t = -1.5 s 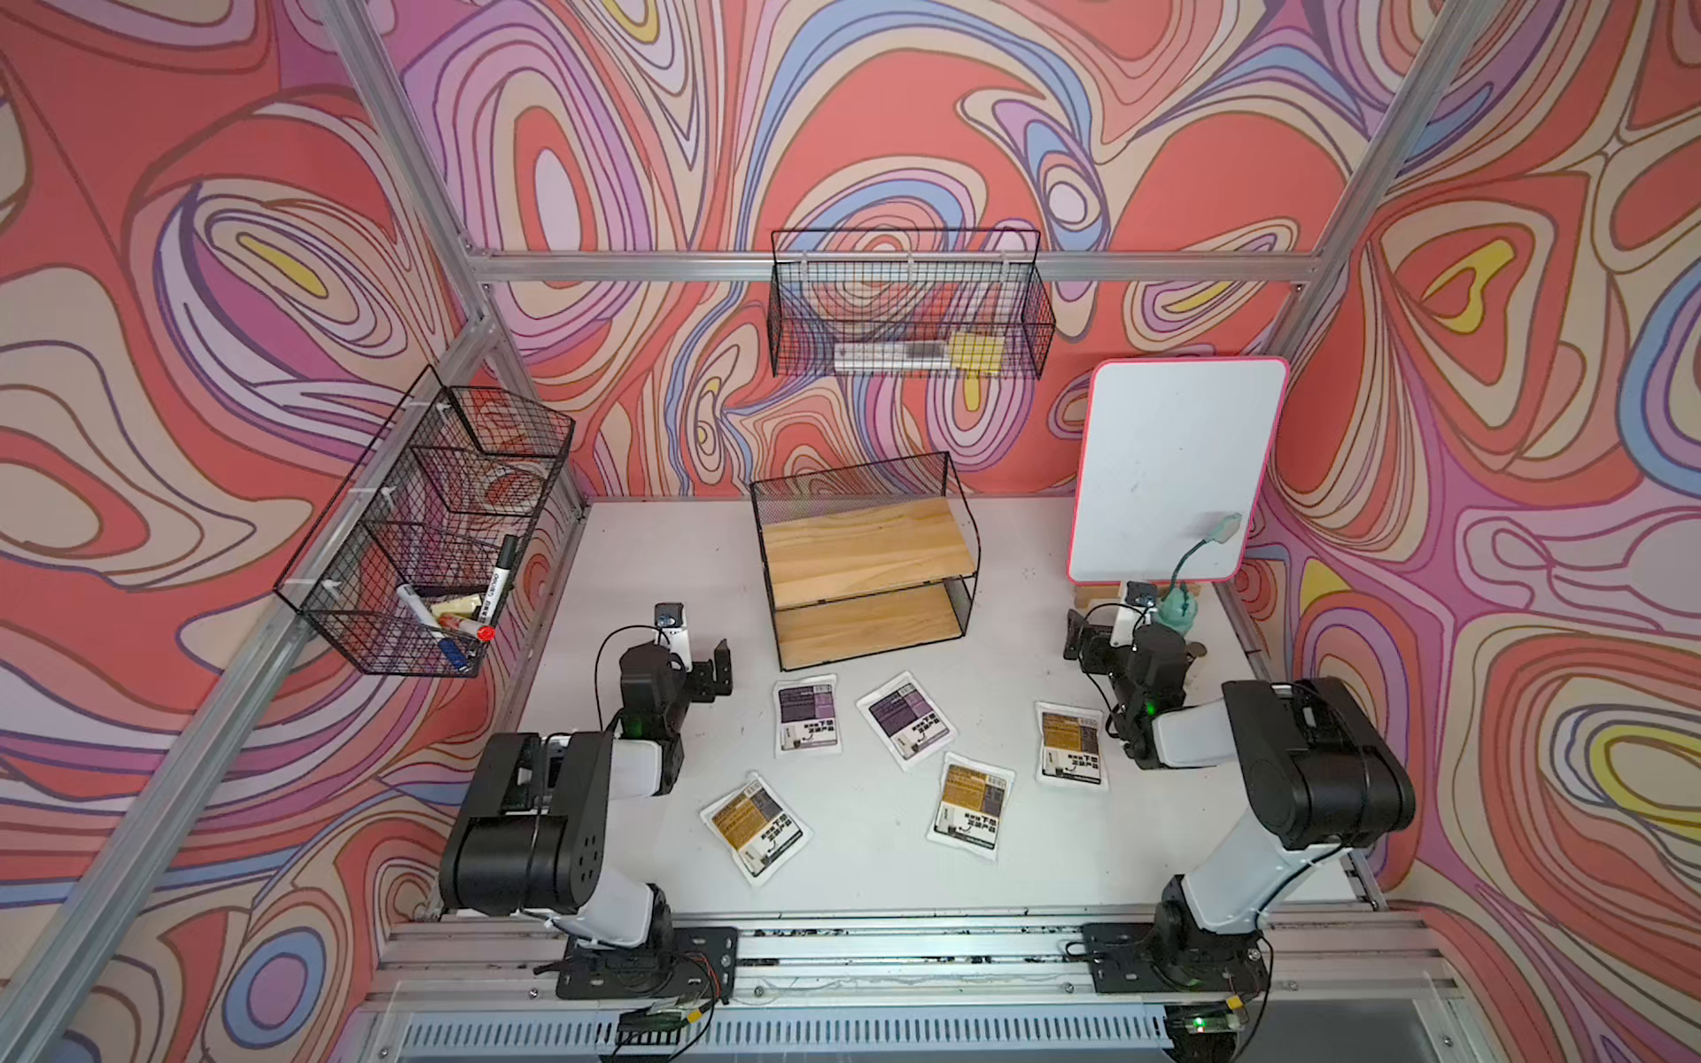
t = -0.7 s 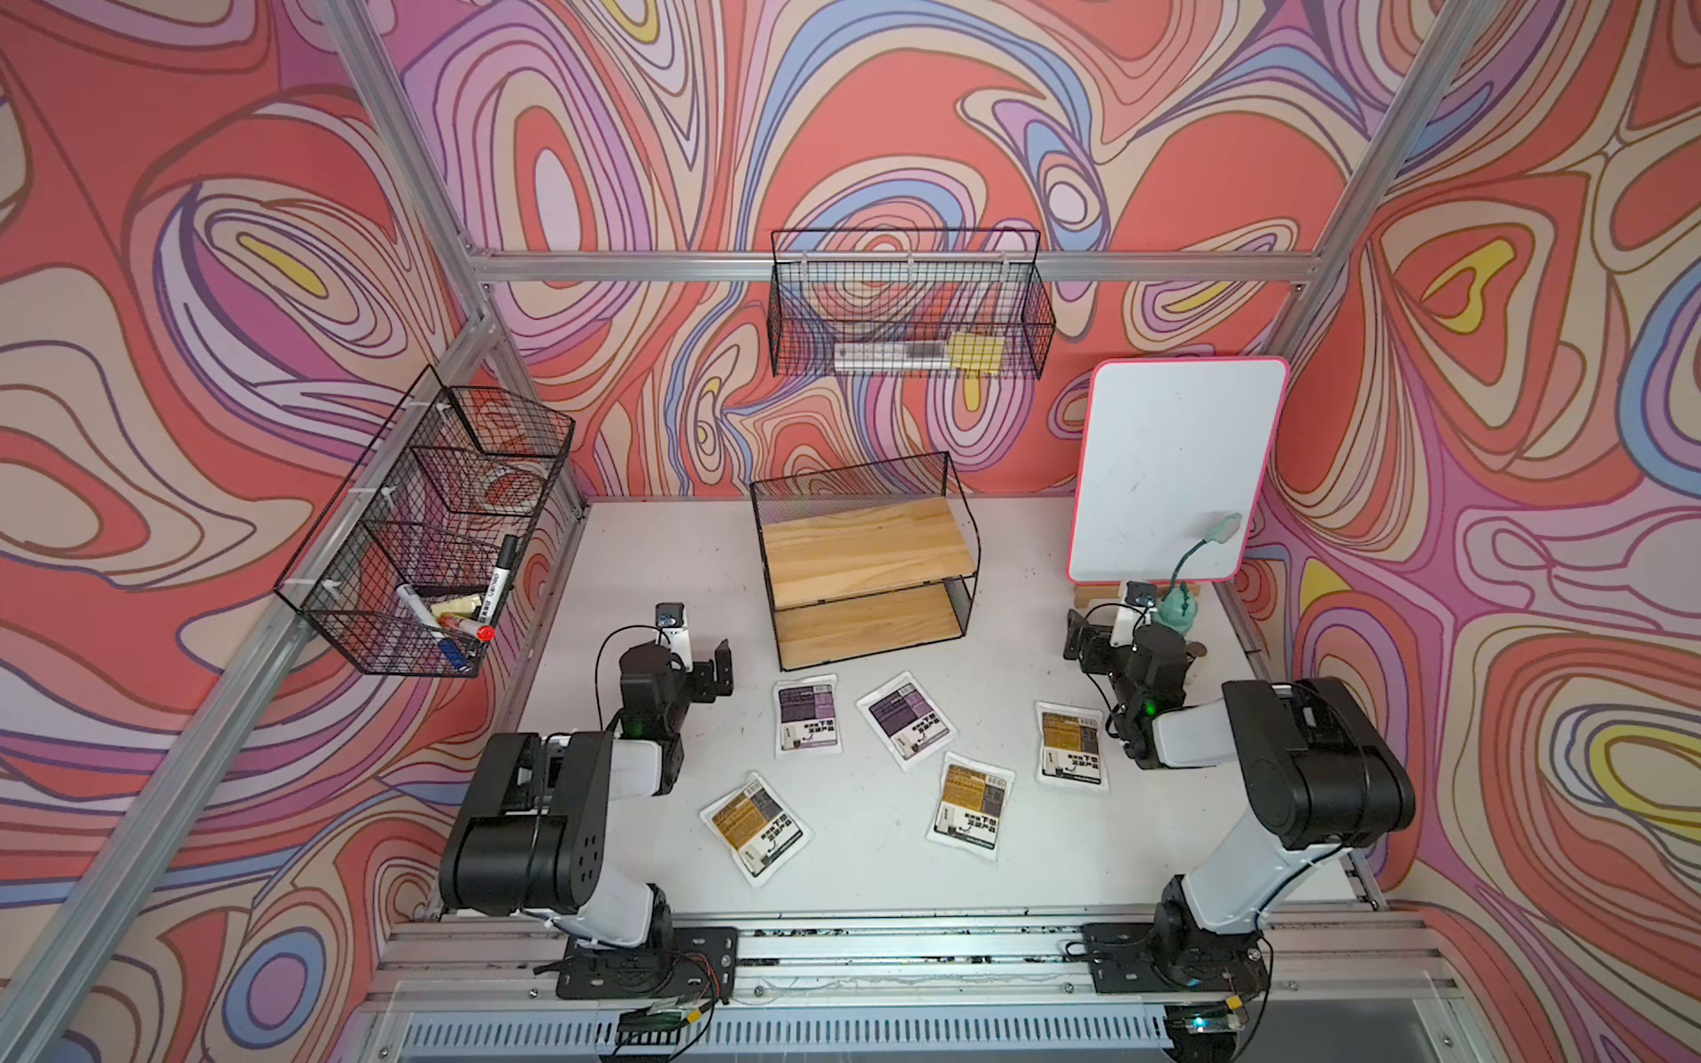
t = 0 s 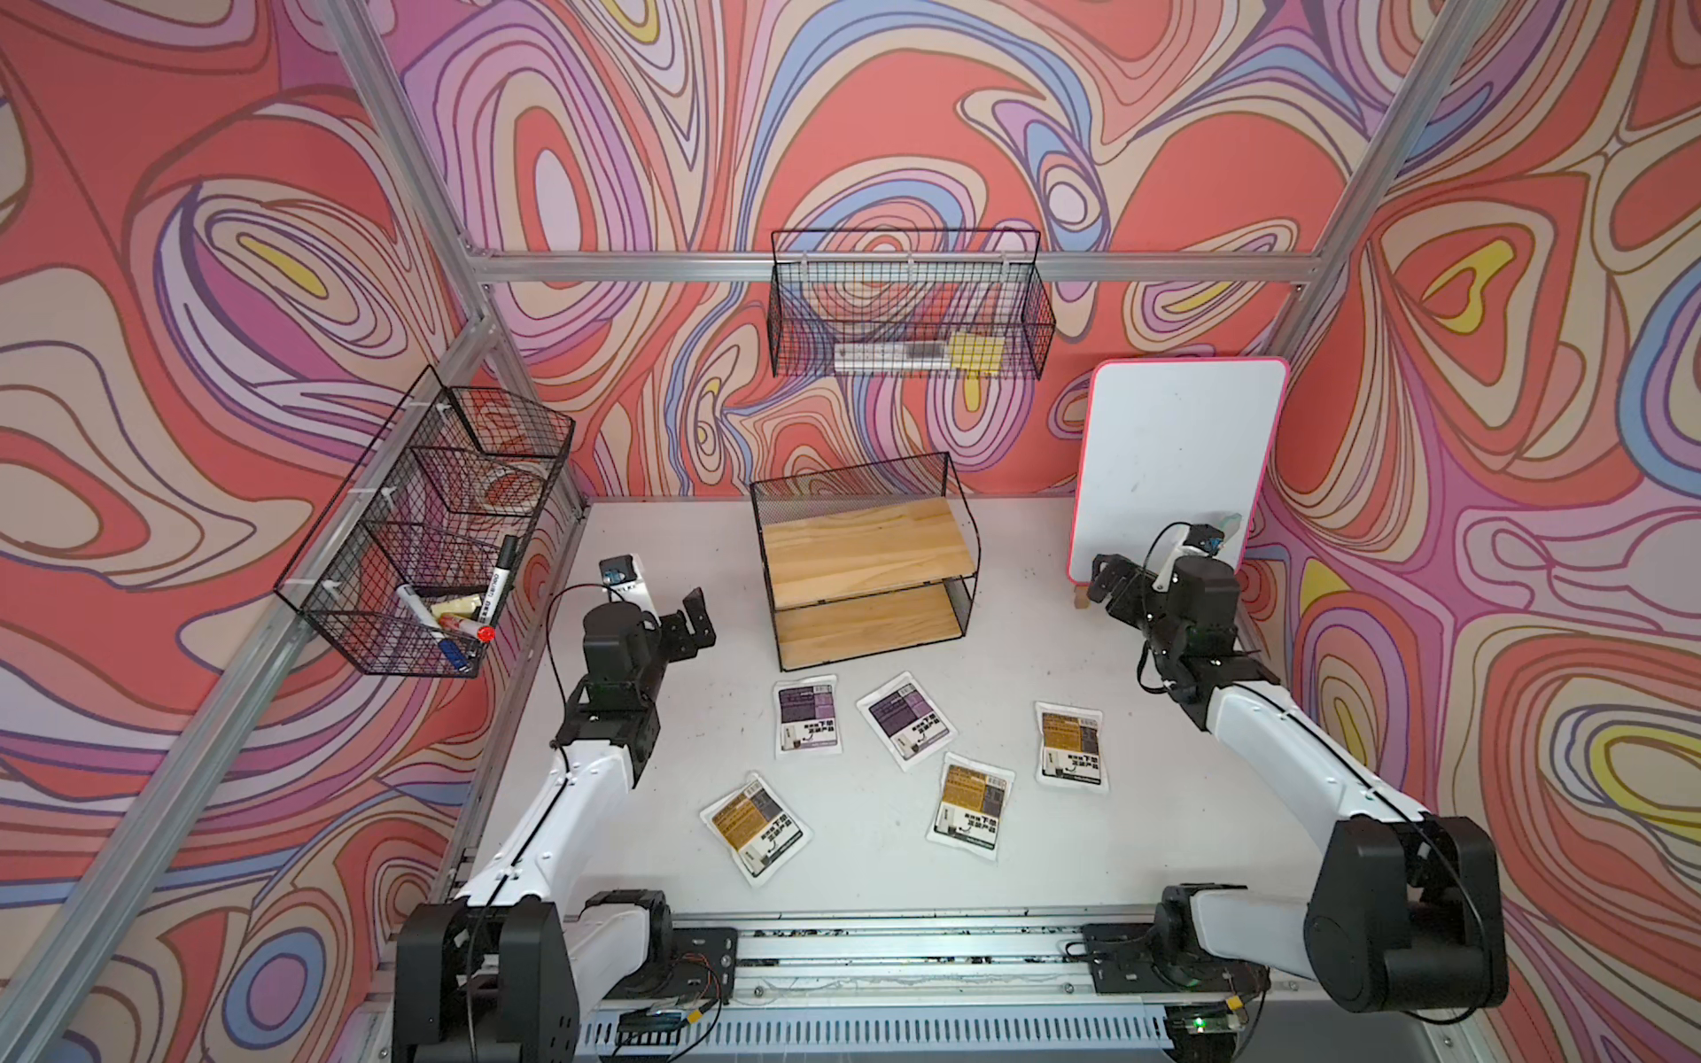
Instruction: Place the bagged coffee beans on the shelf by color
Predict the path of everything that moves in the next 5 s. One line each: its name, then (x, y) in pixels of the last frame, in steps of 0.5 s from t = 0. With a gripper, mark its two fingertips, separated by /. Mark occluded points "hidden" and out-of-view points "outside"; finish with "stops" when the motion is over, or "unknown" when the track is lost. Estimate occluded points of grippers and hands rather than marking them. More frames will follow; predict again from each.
robot's left gripper: (633, 605)/(698, 590) (715, 673)/(775, 658) (783, 731)/(845, 729) (806, 756)/(869, 763) (807, 760)/(870, 766) (812, 771)/(875, 780) (838, 764)/(901, 785) stops
robot's right gripper: (1097, 561)/(1154, 589) (1014, 658)/(1058, 688) (990, 755)/(1035, 786) (967, 778)/(1014, 810) (911, 744)/(956, 771) (931, 747)/(976, 772) (956, 793)/(1005, 824) (958, 801)/(1007, 833) (941, 787)/(982, 815) (956, 804)/(975, 817) (968, 813)/(971, 815)

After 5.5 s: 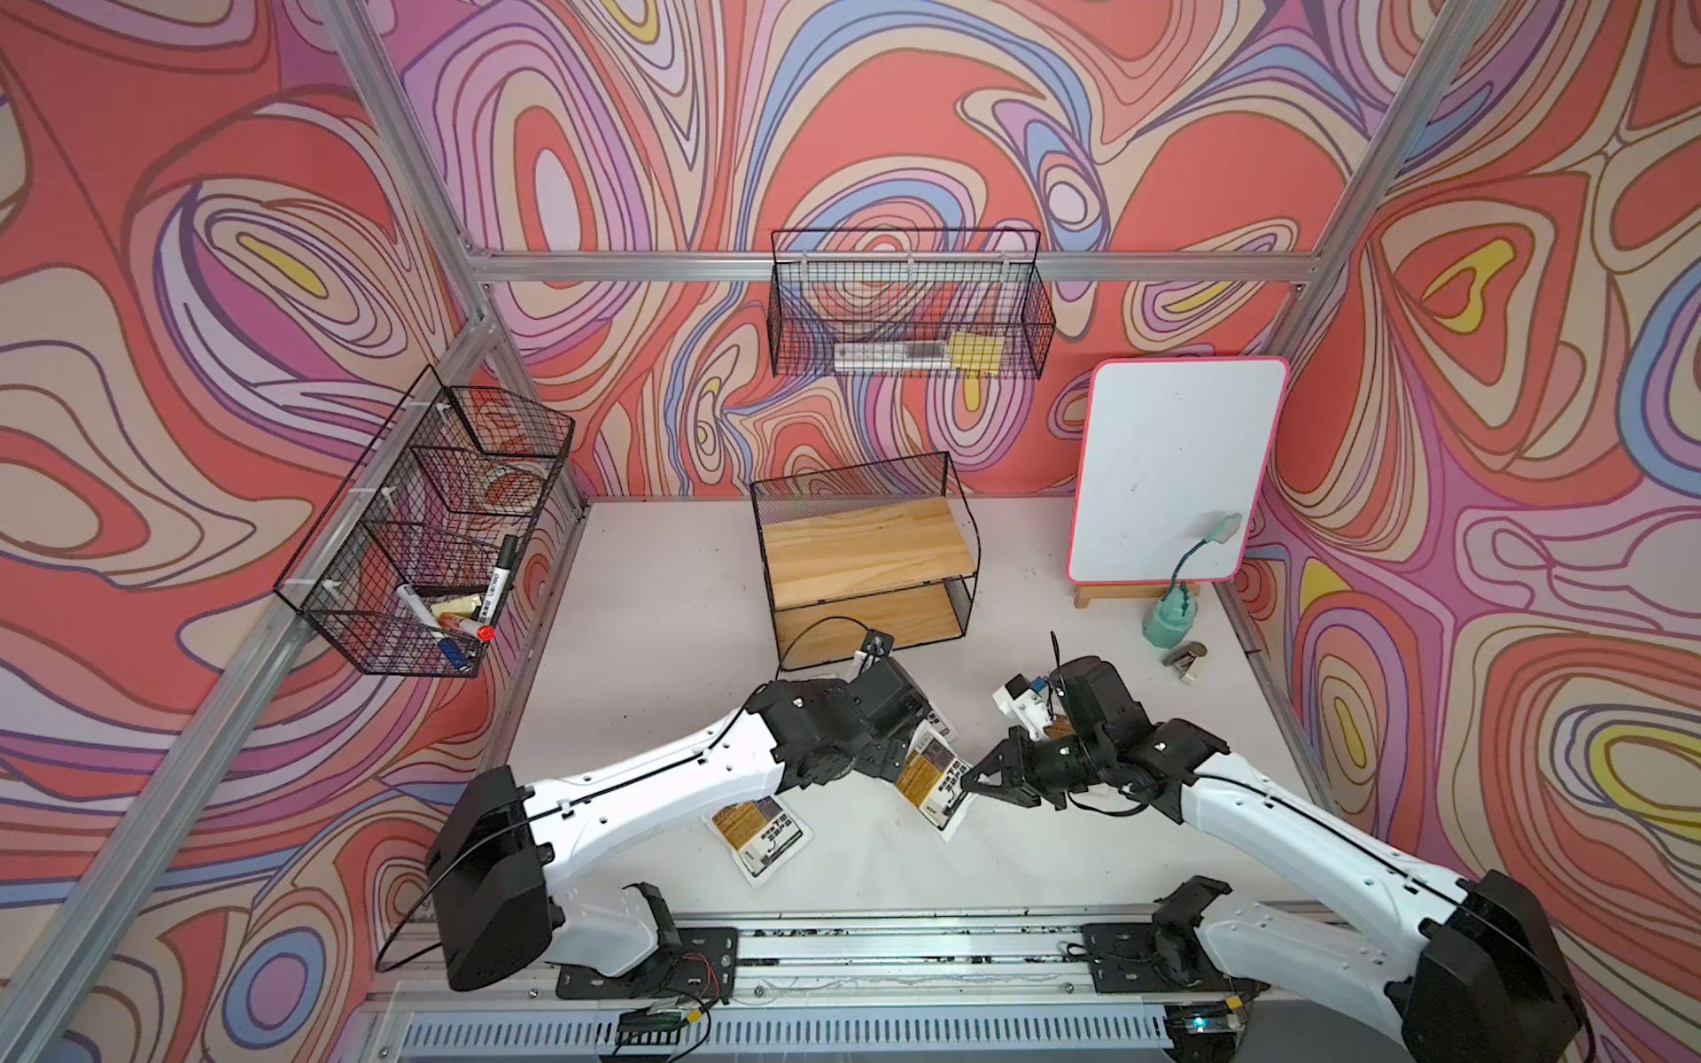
yellow coffee bag: (933, 781) (894, 691) (858, 604) (832, 544) (820, 540) (812, 545) (804, 549) stops
robot's left gripper: (827, 709)/(895, 733) (780, 626)/(857, 630) (705, 587)/(779, 567) (695, 581)/(761, 550) (696, 587)/(761, 555) (697, 592)/(762, 560) (697, 594)/(761, 563) (696, 594)/(761, 562) (694, 596)/(759, 565) (683, 639)/(749, 607) (703, 757)/(768, 726)
robot's right gripper: (964, 784)/(966, 785) (939, 705)/(940, 706) (885, 608)/(886, 610) (853, 554)/(855, 557) (833, 543)/(834, 546) (815, 557)/(816, 559) (808, 549)/(819, 571) (813, 541)/(832, 576) (820, 553)/(843, 588) (852, 580)/(882, 609) (889, 657)/(926, 674)

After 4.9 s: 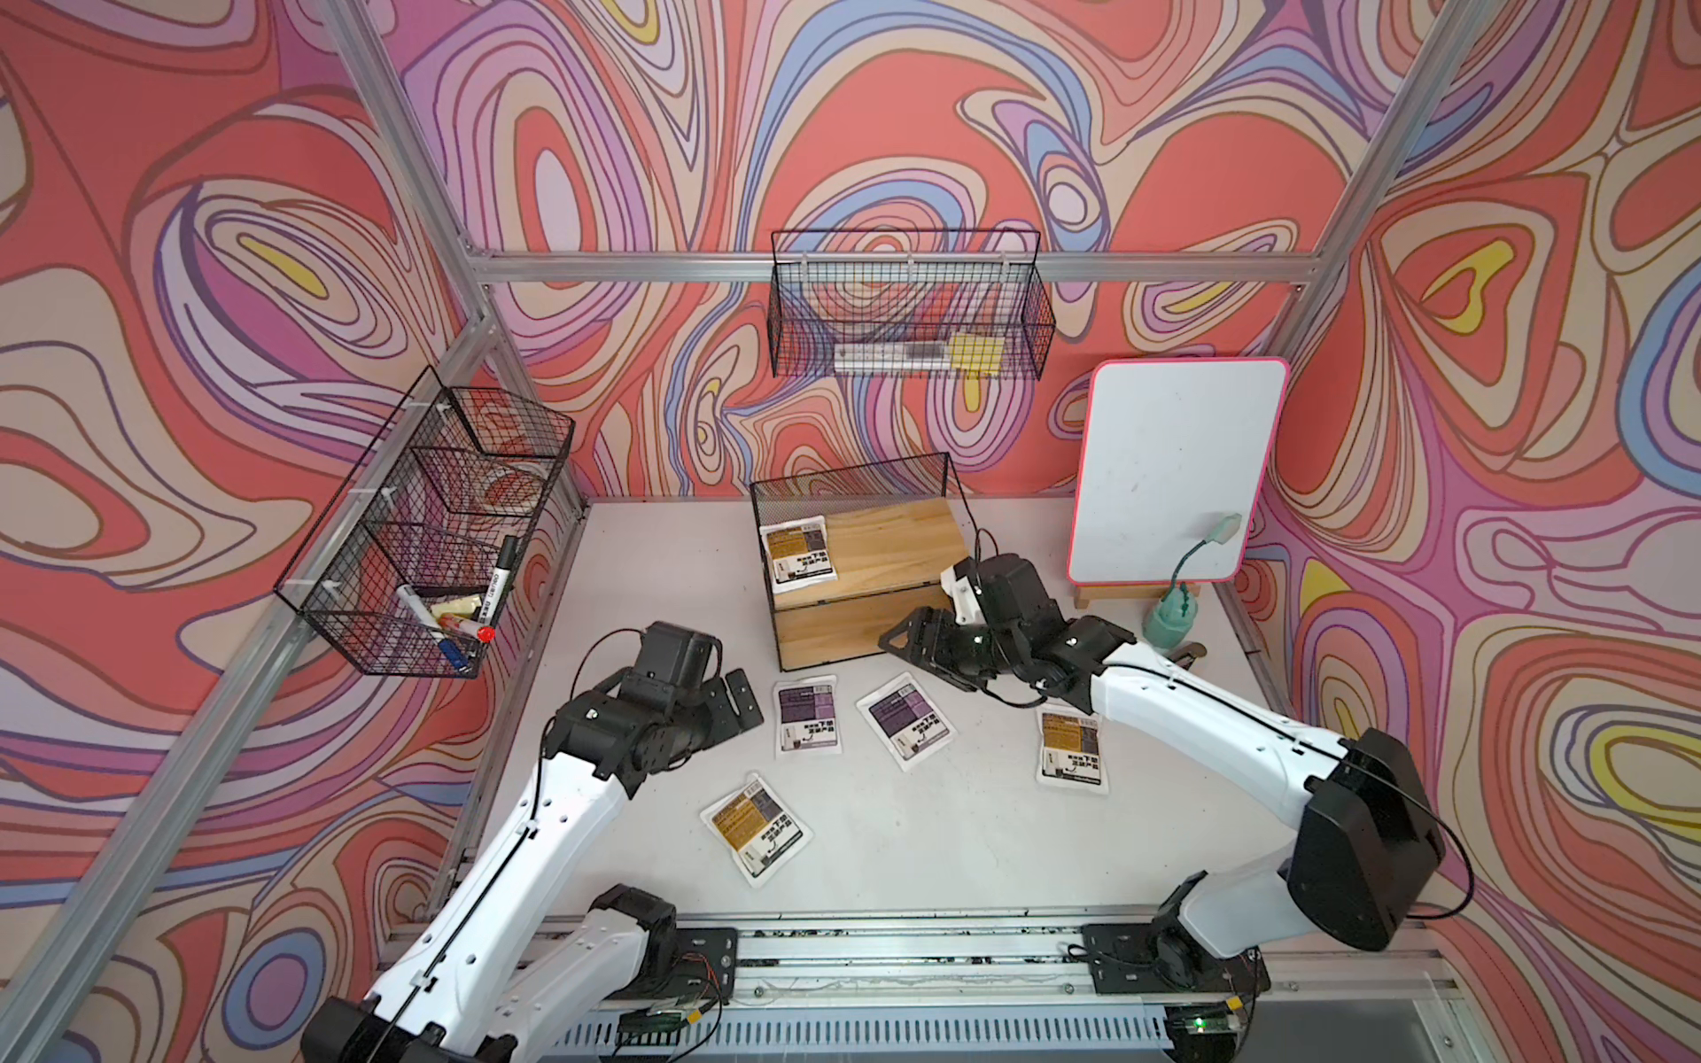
yellow coffee bag: (755, 829) (755, 829) (774, 816) (792, 803) (824, 789) (824, 789) (824, 789) (809, 791) stops
robot's left gripper: (690, 734)/(755, 700) (725, 825)/(792, 798) (746, 844)/(812, 820) (775, 835)/(839, 816) (839, 753)/(901, 742) (762, 753)/(829, 737) (730, 756)/(794, 728) (722, 776)/(785, 746) (722, 799)/(784, 767) (726, 808)/(788, 777) (725, 812)/(787, 782)
robot's right gripper: (883, 642)/(919, 662) (901, 687)/(939, 704) (904, 686)/(942, 703) (918, 676)/(956, 696) (919, 686)/(956, 706) (880, 745)/(914, 759) (837, 753)/(872, 764) (789, 753)/(823, 763) (818, 767)/(854, 777) (833, 784)/(870, 794) (829, 783)/(863, 794)

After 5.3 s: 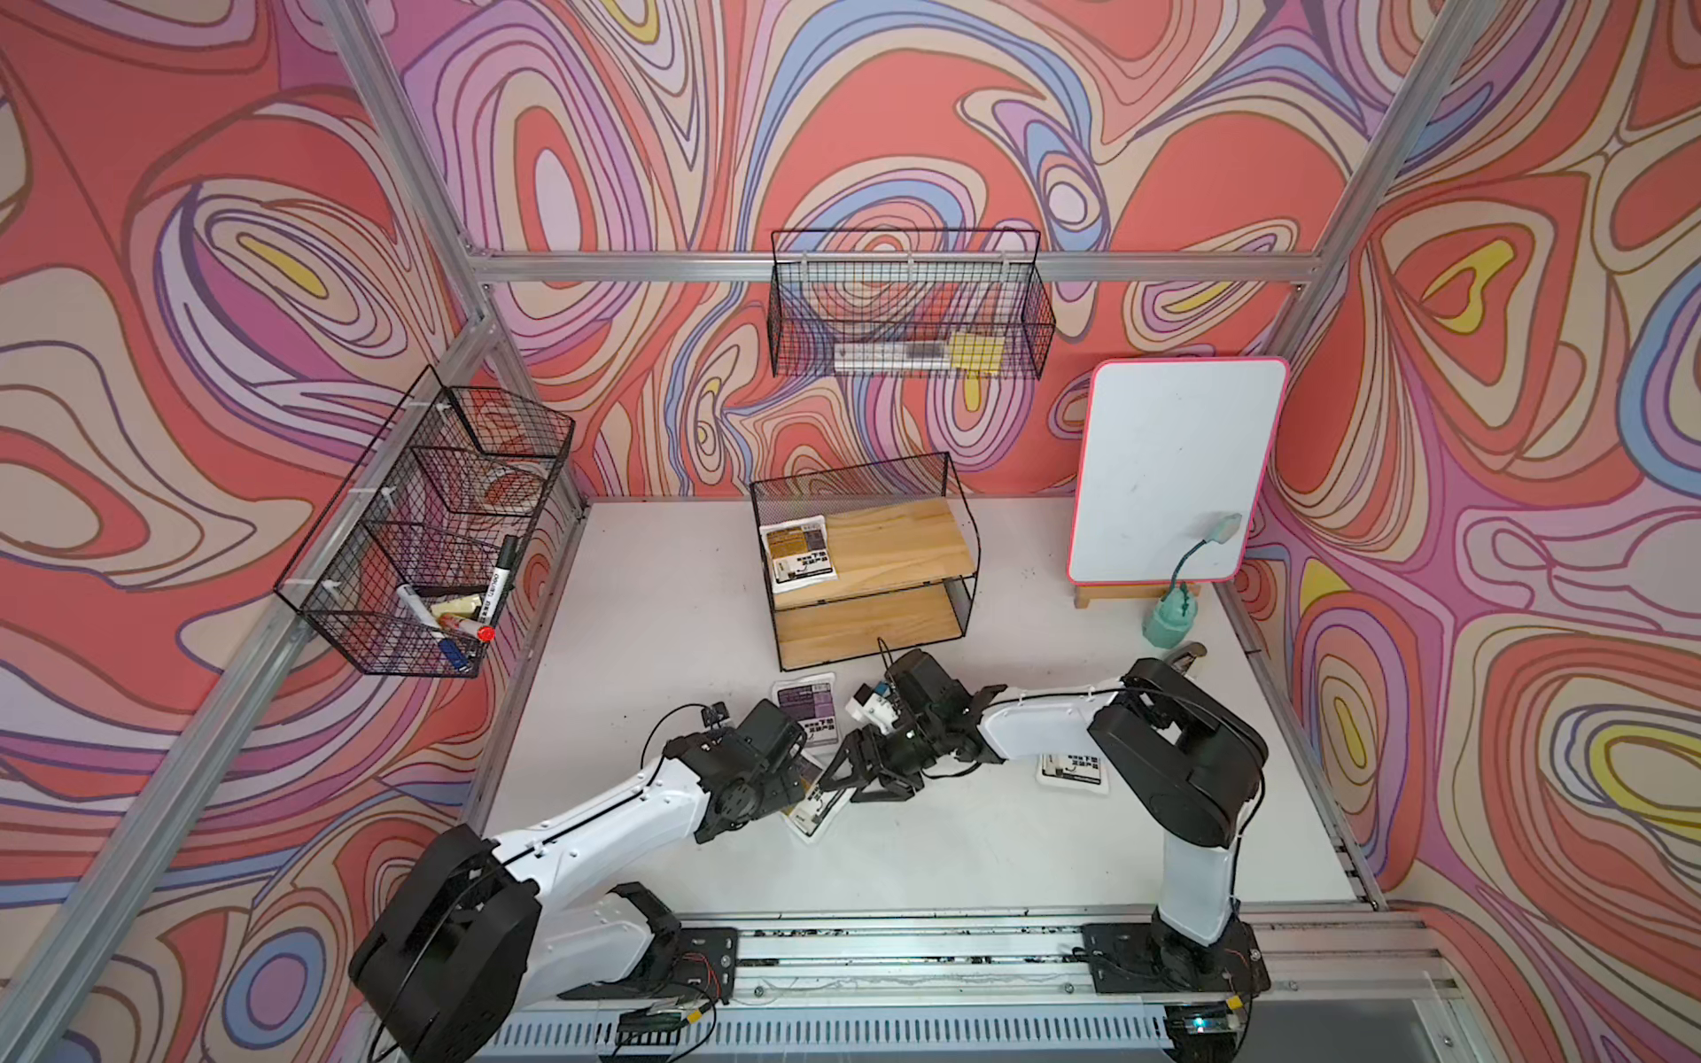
yellow coffee bag: (800, 795) (800, 795) (802, 788) (819, 753) (841, 703) (862, 614) (877, 537) stops
robot's left gripper: (725, 812)/(787, 781) (725, 812)/(787, 781) (717, 809)/(780, 776) (725, 729)/(793, 701) (719, 664)/(788, 637) (726, 617)/(795, 592) (726, 601)/(793, 576) stops
robot's right gripper: (822, 786)/(851, 799) (825, 788)/(835, 794) (832, 790)/(835, 791) (840, 756)/(843, 757) (875, 707)/(877, 709) (893, 622)/(894, 624) (898, 545)/(899, 548) (893, 543)/(895, 546) (884, 538)/(887, 542) (883, 538)/(909, 564) (897, 529)/(935, 551)

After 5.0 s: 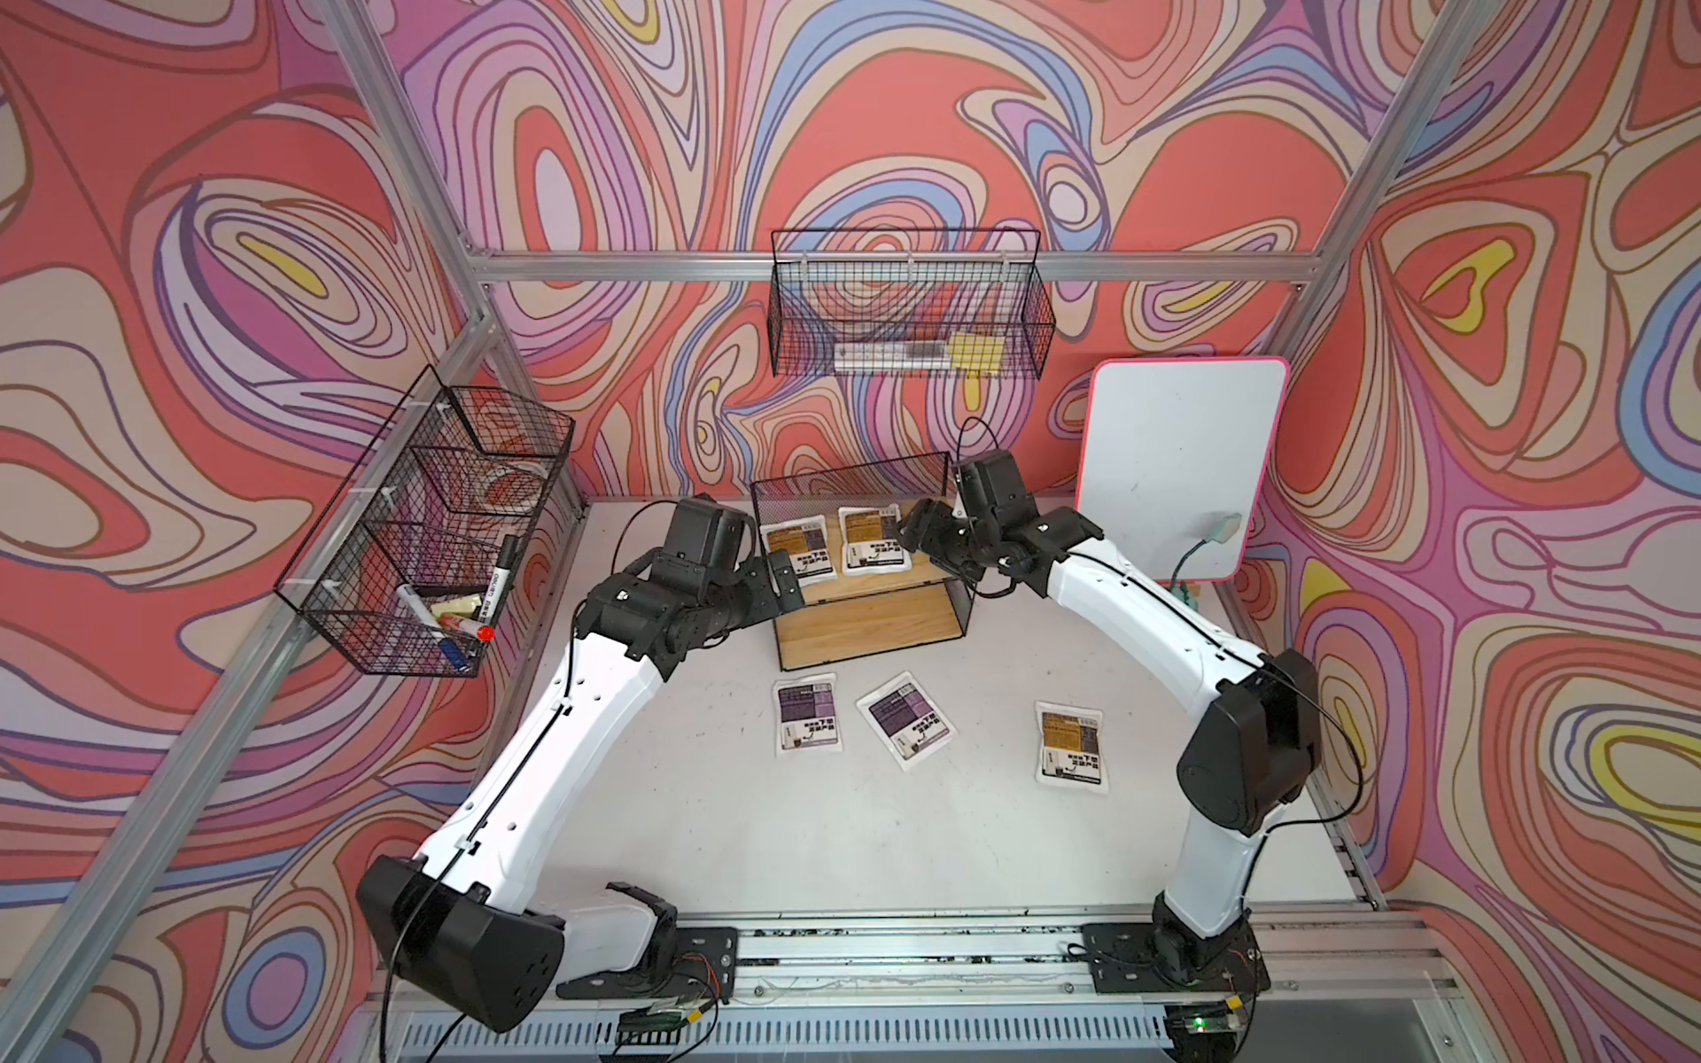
robot's left gripper: (729, 604)/(795, 578) (728, 608)/(794, 581) (728, 610)/(794, 584) (729, 611)/(795, 585) (730, 614)/(795, 587) (732, 616)/(797, 589) (733, 617)/(797, 590) (733, 620)/(797, 594) (730, 631)/(795, 606) (748, 700)/(809, 677) (805, 731)/(868, 722)
robot's right gripper: (897, 529)/(935, 551) (883, 524)/(923, 543) (873, 516)/(912, 535) (857, 517)/(895, 535) (853, 516)/(891, 534) (859, 511)/(899, 527) (847, 508)/(885, 524) (845, 508)/(884, 523) (883, 505)/(924, 520) (998, 622)/(1040, 647) (1058, 690)/(1105, 726)

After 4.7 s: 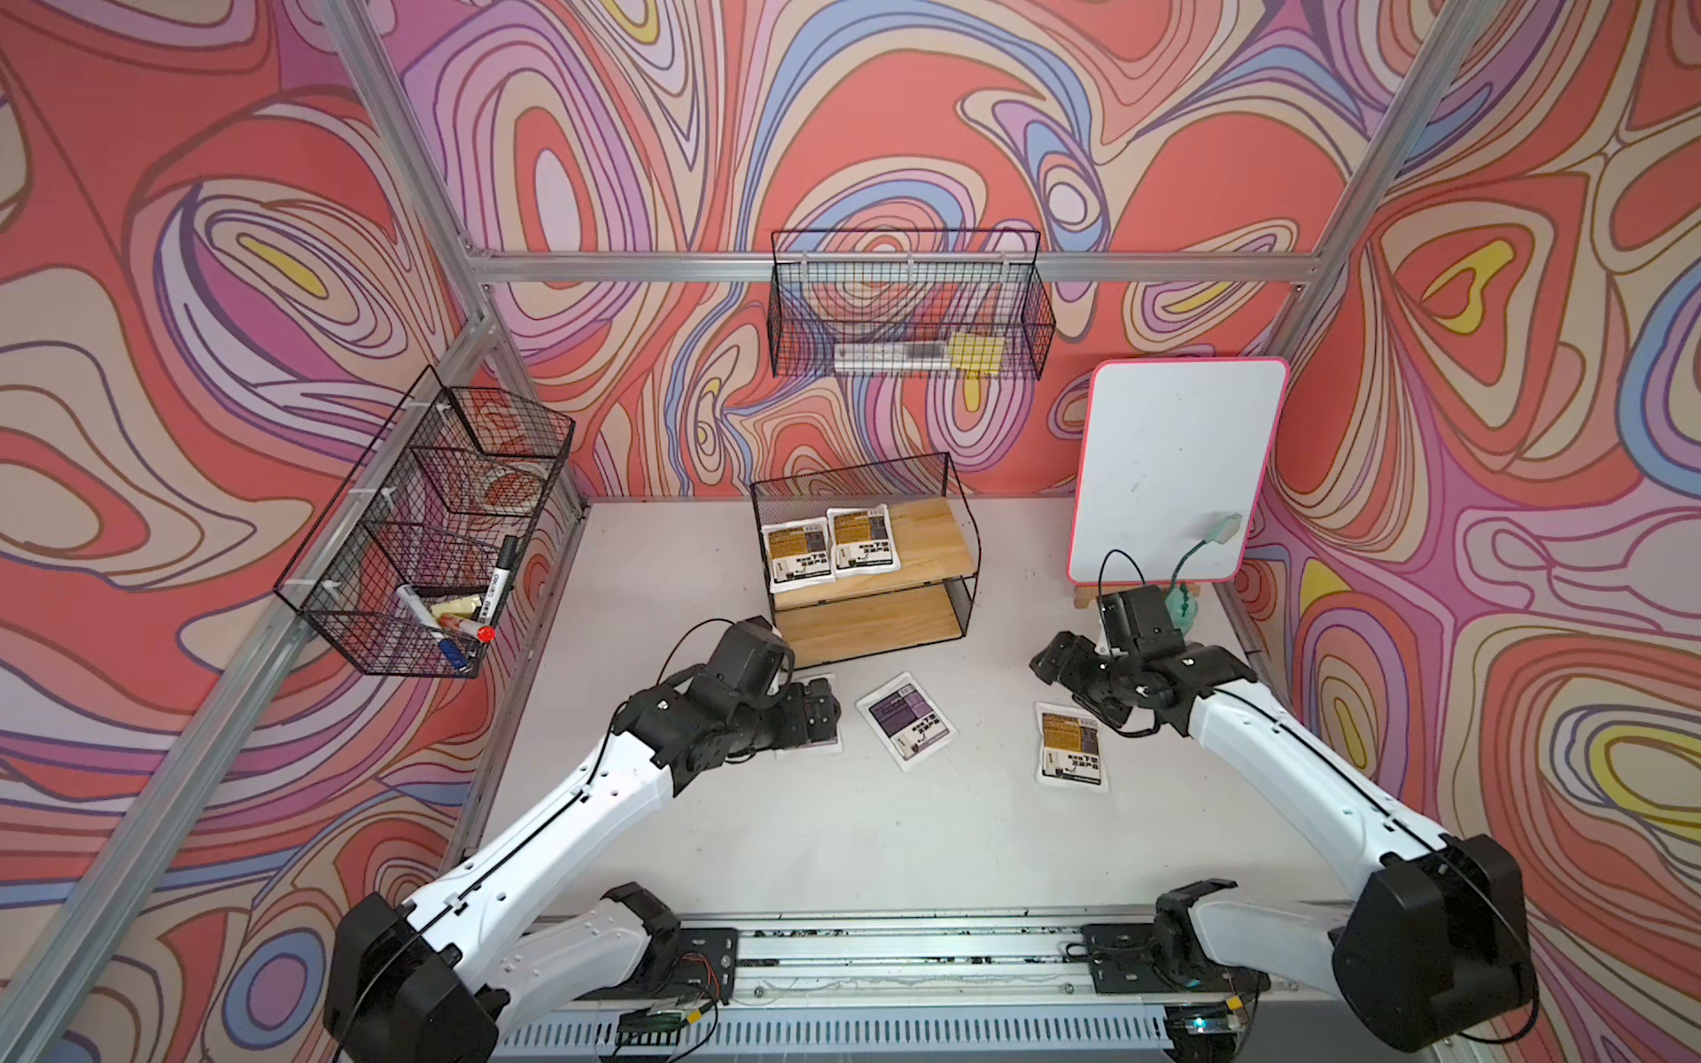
yellow coffee bag: (1071, 747) (1071, 747) (1067, 743) (1043, 726) (996, 727) (969, 728) (970, 728) (970, 728) (968, 721) (965, 712) (962, 704)
robot's left gripper: (777, 722)/(840, 706) (809, 724)/(872, 715) (815, 718)/(879, 711) (819, 715)/(882, 708) (820, 712)/(884, 706) (846, 709)/(910, 712) (890, 691)/(952, 711) (899, 679)/(958, 702) (893, 675)/(951, 700) (884, 674)/(943, 698) (899, 663)/(957, 687)
robot's right gripper: (1035, 663)/(1079, 694) (1061, 708)/(1109, 745) (1047, 725)/(1092, 759) (1021, 705)/(1060, 735) (951, 714)/(992, 733) (965, 706)/(1004, 738) (993, 756)/(1019, 802) (989, 743)/(1010, 790) (976, 721)/(994, 765) (995, 688)/(1013, 732) (999, 714)/(1017, 758)

